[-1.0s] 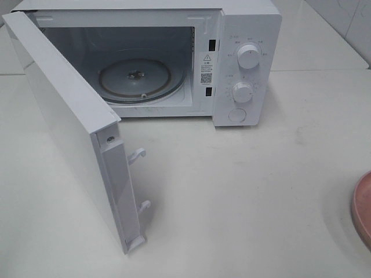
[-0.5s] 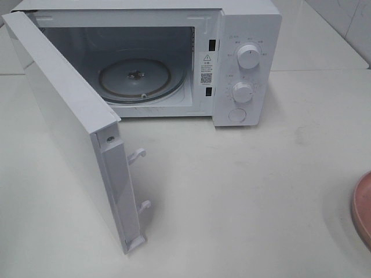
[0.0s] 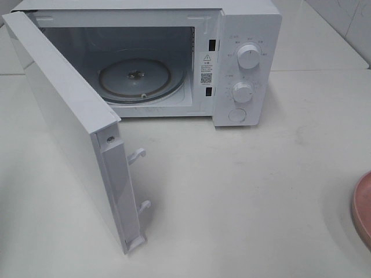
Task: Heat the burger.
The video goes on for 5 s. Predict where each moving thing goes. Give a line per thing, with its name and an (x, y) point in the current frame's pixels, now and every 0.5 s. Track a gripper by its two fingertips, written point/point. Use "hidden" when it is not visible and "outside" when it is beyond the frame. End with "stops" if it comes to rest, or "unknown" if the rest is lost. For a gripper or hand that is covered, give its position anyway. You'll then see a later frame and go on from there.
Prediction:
white microwave door: (81, 125) (81, 125) (90, 117) (101, 107) (112, 96) (118, 82) (120, 74) (119, 70) stops
black robot gripper: outside outside outside outside (91, 92)/(108, 120) (123, 75)/(152, 97) (158, 70)/(188, 88) (180, 70)/(208, 84) (183, 69)/(211, 82) (208, 124)/(218, 140) (203, 177)/(205, 200)

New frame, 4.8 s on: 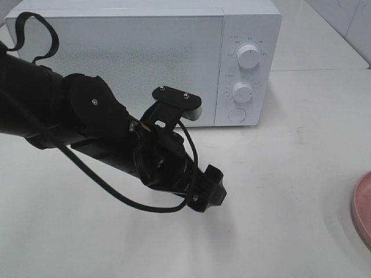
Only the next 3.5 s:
black robot gripper: (219, 174)/(223, 195) (172, 183)/(168, 210) outside outside outside outside outside outside

